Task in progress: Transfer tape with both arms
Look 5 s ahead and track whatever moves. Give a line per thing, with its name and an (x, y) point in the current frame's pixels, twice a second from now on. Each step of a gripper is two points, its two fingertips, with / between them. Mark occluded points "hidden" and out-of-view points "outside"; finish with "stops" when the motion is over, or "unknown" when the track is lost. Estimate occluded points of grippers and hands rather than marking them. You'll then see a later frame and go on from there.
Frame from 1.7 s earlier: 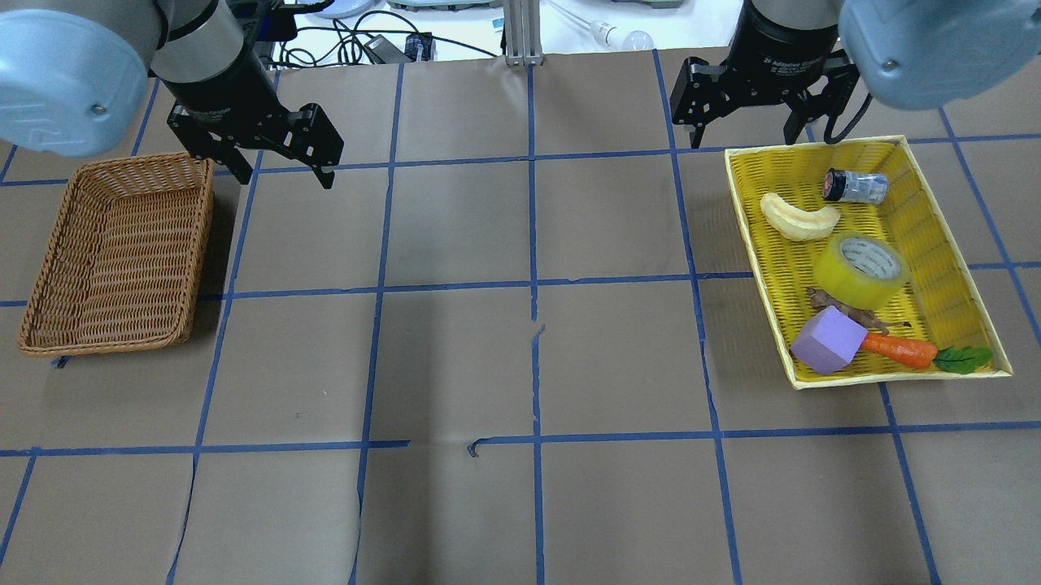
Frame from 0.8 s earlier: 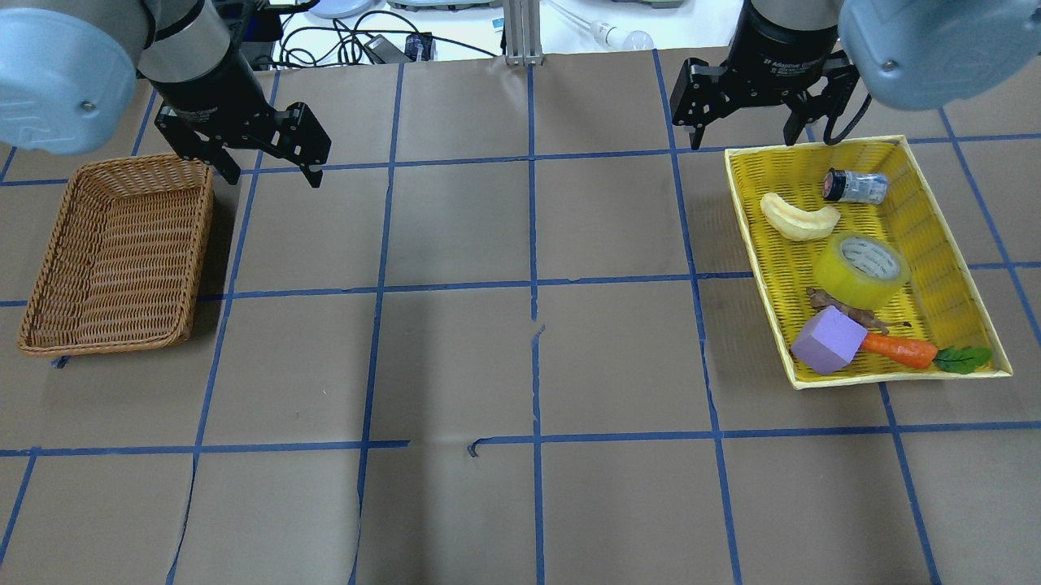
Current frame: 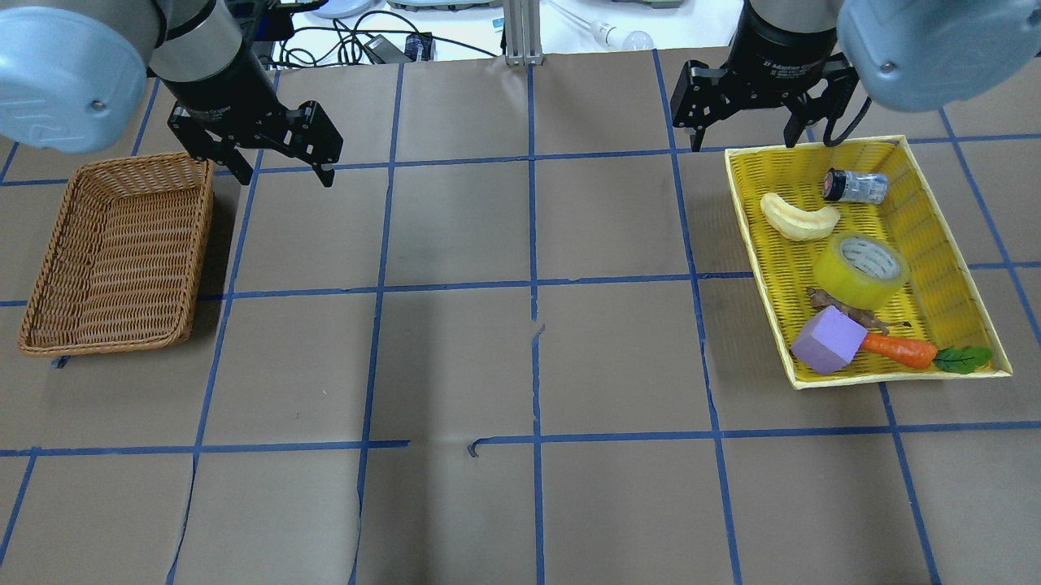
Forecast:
yellow tape roll: (860, 270) (860, 270) (860, 270) (860, 270) (860, 270) (860, 270) (860, 270) (861, 270) (863, 273) (871, 268) (897, 222)
robot's right gripper: (698, 143)/(784, 140) (698, 143)/(784, 140) (698, 144)/(784, 140) (701, 148)/(787, 145) (711, 140)/(796, 137) (748, 132)/(833, 128) (820, 163)/(893, 154) (832, 224)/(890, 212) (816, 274)/(856, 263) (833, 272)/(845, 268) (859, 221)/(873, 218)

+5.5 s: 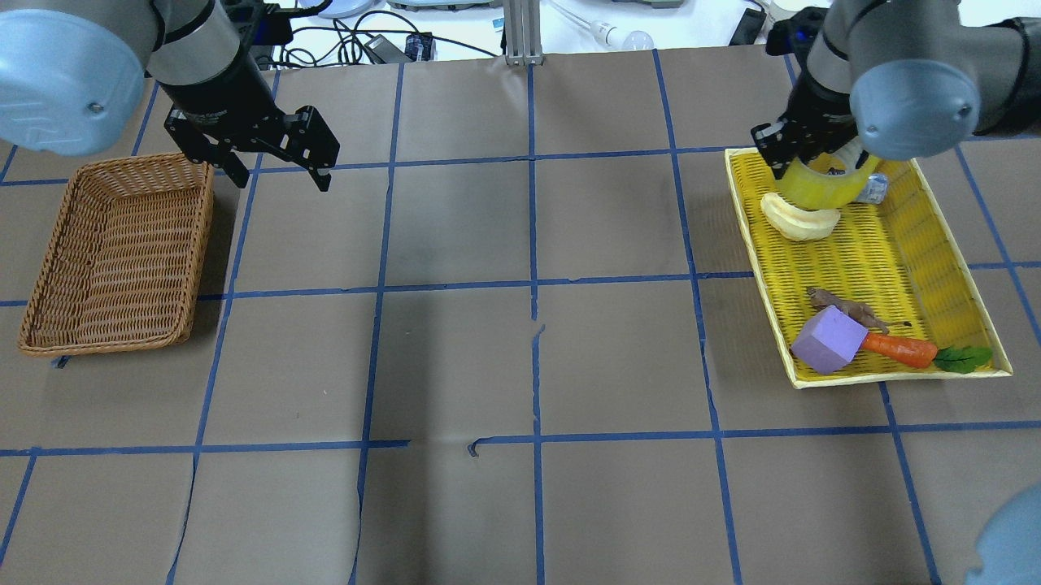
yellow tape roll: (823, 174) (696, 202) (589, 241) (537, 263) stops
robot's left gripper: (249, 182)/(324, 184) (247, 180)/(322, 182) (246, 181)/(321, 183) (245, 182)/(319, 184) (242, 180)/(316, 184) (244, 180)/(318, 184) (288, 189)/(360, 188) (403, 220)/(469, 214) (452, 226)/(511, 219) (465, 251)/(518, 245) (472, 276)/(522, 270)
robot's right gripper: (777, 171)/(792, 168) (624, 206)/(639, 204) (528, 239)/(543, 237) (501, 265)/(514, 264) (490, 262)/(522, 258) (534, 191)/(600, 184) (661, 166)/(741, 161) (715, 160)/(802, 155) stops

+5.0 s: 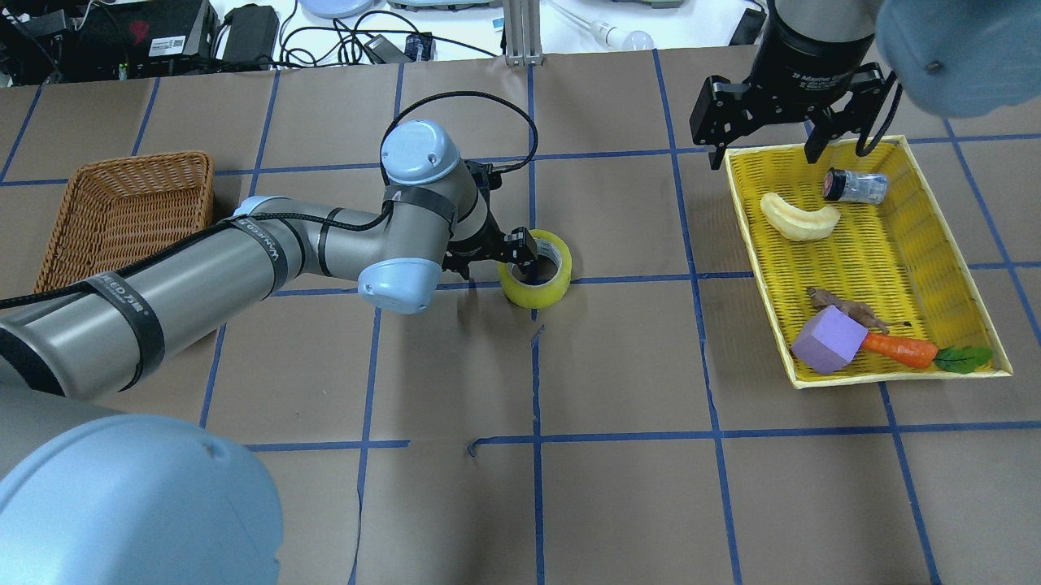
yellow tape roll: (535, 268) (521, 271) (423, 242) (256, 215) (137, 228) (115, 247) (122, 267) stops
robot's left gripper: (472, 275)/(522, 269) (487, 277)/(501, 275) (404, 248)/(417, 247) (224, 217)/(238, 217) (86, 228)/(101, 230) (79, 254)/(93, 255) (59, 235)/(111, 235) (97, 198)/(162, 192) (192, 190)/(260, 183) (268, 192)/(343, 190) (288, 199)/(364, 199)

